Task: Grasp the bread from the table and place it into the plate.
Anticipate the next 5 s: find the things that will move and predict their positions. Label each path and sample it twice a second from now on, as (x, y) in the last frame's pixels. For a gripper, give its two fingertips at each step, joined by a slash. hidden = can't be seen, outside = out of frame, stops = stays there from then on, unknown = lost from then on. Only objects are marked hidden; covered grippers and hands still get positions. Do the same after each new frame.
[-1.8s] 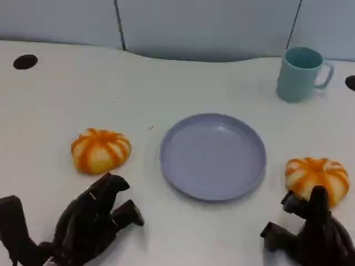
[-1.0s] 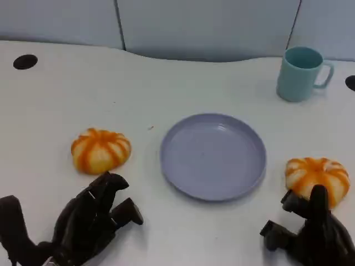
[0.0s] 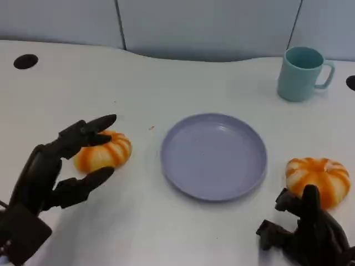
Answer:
orange striped bread: (101, 151) (101, 151) (101, 151) (101, 151) (101, 151) (101, 151) (102, 151) (105, 151) (106, 152) (108, 154) (114, 147)
left gripper: (113, 170)/(115, 117) (90, 163)/(104, 95) (86, 163)/(106, 101) (83, 163)/(108, 105) (84, 163)/(109, 107) (88, 162)/(111, 116) (94, 164)/(119, 128) (98, 166)/(123, 136) (100, 167)/(124, 138) (101, 169)/(121, 144) (108, 165)/(123, 140)
right gripper: (265, 247)/(278, 208) (263, 246)/(277, 207) (263, 245)/(278, 206) (263, 245)/(278, 206) (264, 245)/(278, 206) (266, 247)/(280, 207) (267, 250)/(281, 210) (268, 254)/(282, 214) stops

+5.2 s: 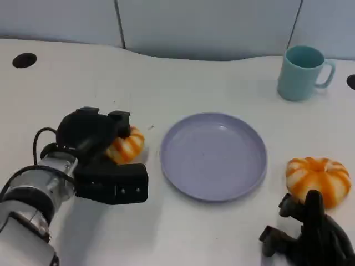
orange striped bread: (118, 143) (149, 113) (191, 128) (200, 148) (209, 151) (204, 165) (203, 168) stops
left gripper: (112, 161)/(125, 136) (145, 138)/(155, 107) (181, 151)/(198, 122) (189, 167)/(210, 141) (187, 166)/(226, 135) (187, 163)/(222, 123) (192, 149)/(206, 92) (181, 153)/(177, 106) (162, 179)/(149, 142) (146, 211)/(134, 174) (147, 214)/(134, 180)
right gripper: (267, 254)/(282, 213) (267, 253)/(282, 212) (266, 253)/(281, 213) (265, 253)/(279, 213) (262, 253)/(276, 213) (262, 253)/(276, 213) (263, 253)/(277, 212) (263, 252)/(277, 212) (263, 251)/(277, 211) (264, 248)/(278, 210) (266, 242)/(280, 205)

